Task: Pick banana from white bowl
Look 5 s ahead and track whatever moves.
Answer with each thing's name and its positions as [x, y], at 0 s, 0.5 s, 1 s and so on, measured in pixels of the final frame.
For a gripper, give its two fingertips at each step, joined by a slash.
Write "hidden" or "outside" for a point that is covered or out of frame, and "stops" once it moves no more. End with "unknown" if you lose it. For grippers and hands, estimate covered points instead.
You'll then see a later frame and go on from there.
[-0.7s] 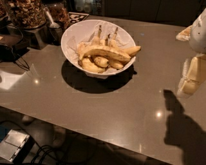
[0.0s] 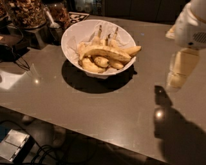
robot gripper: [172, 90]/[166, 36] [158, 81]/[152, 34] [150, 76]/[146, 32] [135, 70]/[131, 29] [122, 64]/[119, 29] [114, 59]/[111, 30] [110, 56]/[108, 32] [110, 56]/[109, 34] [111, 56]/[110, 37] [110, 60]/[109, 41] [110, 62]/[110, 45]

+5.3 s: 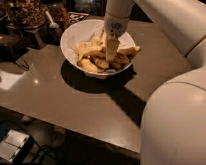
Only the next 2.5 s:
yellow banana: [104, 54] [105, 53] [107, 51] [110, 48] [114, 48] [119, 50]
robot gripper: [109, 62]/[110, 47] [110, 59]/[110, 47] [112, 56]/[112, 44] [115, 53]/[114, 41] [120, 54]/[119, 40] [128, 56]/[124, 41]

